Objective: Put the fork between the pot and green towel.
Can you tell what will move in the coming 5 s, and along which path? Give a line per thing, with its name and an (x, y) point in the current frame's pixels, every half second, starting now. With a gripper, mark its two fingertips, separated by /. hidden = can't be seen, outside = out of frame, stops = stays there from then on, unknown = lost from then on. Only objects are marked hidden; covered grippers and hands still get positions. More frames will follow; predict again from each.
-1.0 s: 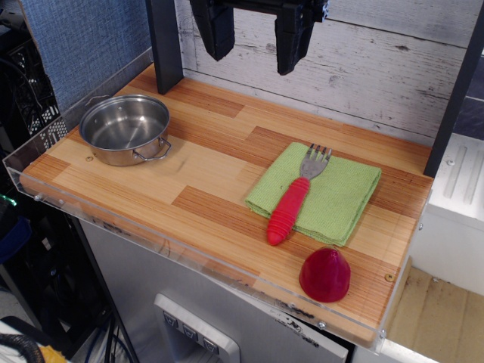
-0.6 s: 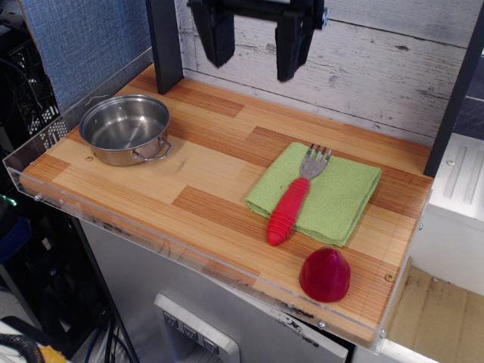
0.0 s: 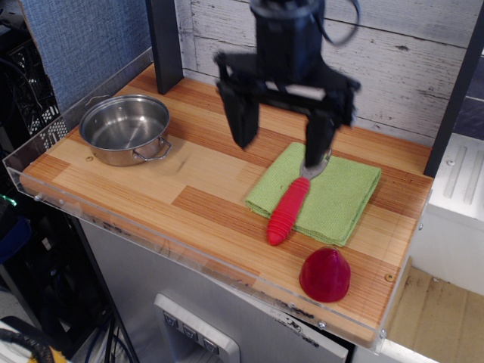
red-handled fork: (297, 195) (297, 195) (297, 195) (297, 195) (297, 195) (299, 197) (299, 197) (273, 144) (223, 99) (217, 122) (228, 138)
dark red cone-shaped toy: (325, 275) (328, 277) (336, 282) stops
black robot gripper: (244, 147)/(312, 167) (264, 233)/(329, 252) (257, 240)/(315, 263) (254, 231)/(305, 259) (254, 230)/(298, 254) (263, 233)/(293, 249) (260, 234)/(287, 250) (234, 180)/(261, 194) (183, 136)/(209, 147) (179, 150)/(201, 160) (190, 163)/(210, 172)

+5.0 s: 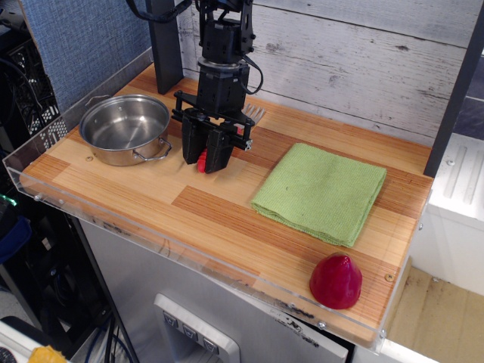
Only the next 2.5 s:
black robot gripper: (190, 163)/(210, 172) (183, 149)/(214, 161) (168, 60)/(216, 76) (164, 22)/(218, 39) (168, 18)/(221, 35) (170, 15)/(223, 31)

